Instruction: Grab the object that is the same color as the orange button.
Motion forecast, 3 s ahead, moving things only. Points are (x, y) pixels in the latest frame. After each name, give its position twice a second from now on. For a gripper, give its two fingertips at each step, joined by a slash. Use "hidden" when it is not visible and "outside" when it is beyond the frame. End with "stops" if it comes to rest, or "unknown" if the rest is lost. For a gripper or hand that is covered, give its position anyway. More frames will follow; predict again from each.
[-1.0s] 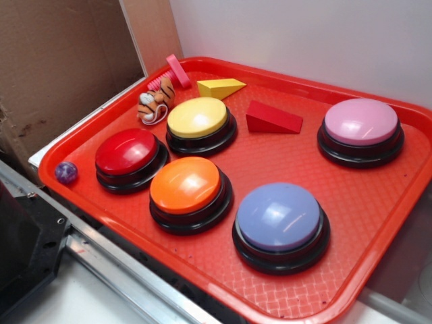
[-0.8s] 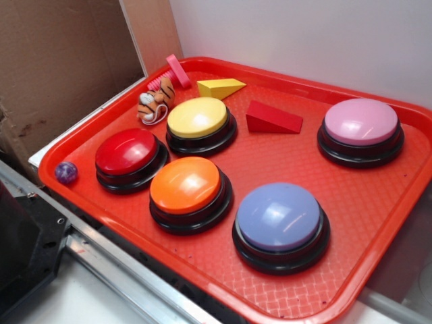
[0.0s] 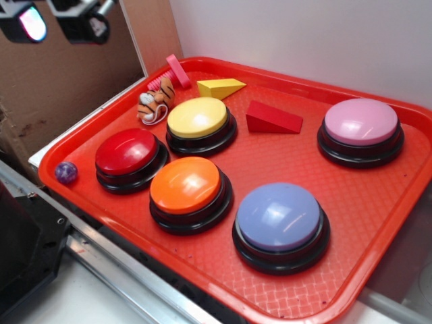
orange striped plush tiger: (156, 101) (156, 101) (156, 101) (161, 100) (157, 89) (153, 71) (159, 63)
robot's right gripper: (49, 40)/(100, 42) (106, 83)/(156, 74) (136, 99)/(180, 87) (154, 110)/(194, 97) (155, 107)/(184, 100) (163, 81)/(191, 83) (172, 58)/(199, 65)

